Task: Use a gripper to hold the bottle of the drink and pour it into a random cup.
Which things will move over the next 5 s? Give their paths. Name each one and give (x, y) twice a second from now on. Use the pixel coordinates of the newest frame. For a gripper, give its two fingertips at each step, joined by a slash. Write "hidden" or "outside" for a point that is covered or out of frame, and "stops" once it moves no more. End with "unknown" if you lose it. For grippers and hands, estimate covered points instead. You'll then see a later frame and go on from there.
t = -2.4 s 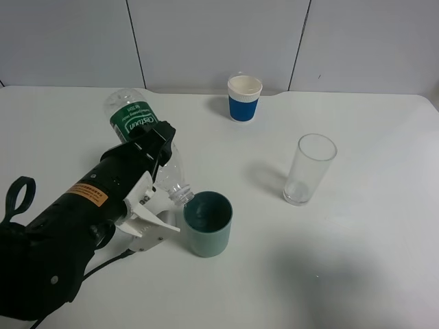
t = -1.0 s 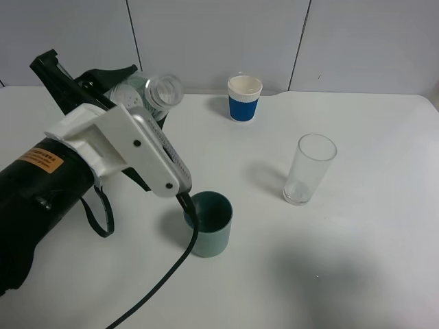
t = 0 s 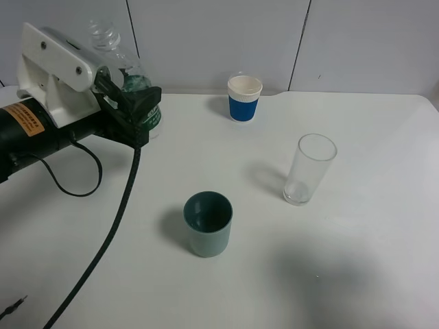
clear plastic bottle with green label: (130, 84) (124, 67) (119, 65) (114, 75) (110, 85) (116, 102) (125, 120) (138, 132) (149, 142) (153, 149) (153, 150)
black gripper: (160, 92)/(132, 80) (153, 84)/(125, 72) (148, 82)/(121, 70) (144, 86)/(117, 73) (139, 89)/(112, 77) (144, 105)/(119, 92) (150, 123)/(128, 110) (162, 136)/(139, 124) (171, 148)/(148, 137) (174, 155)/(151, 144) (174, 156)/(151, 145)

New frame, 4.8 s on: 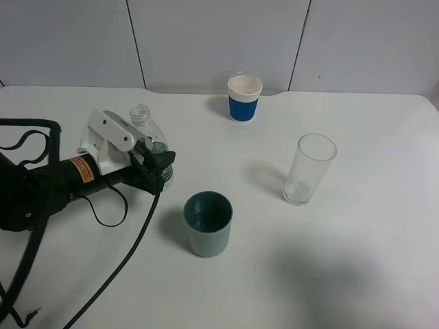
black gripper: (174, 156)/(151, 145) (174, 156)/(151, 145) (175, 160)/(153, 148) (176, 160)/(152, 147) (175, 159)/(142, 140) (164, 161)/(125, 136) (134, 151)/(88, 129) (77, 124)/(32, 105) outside outside outside

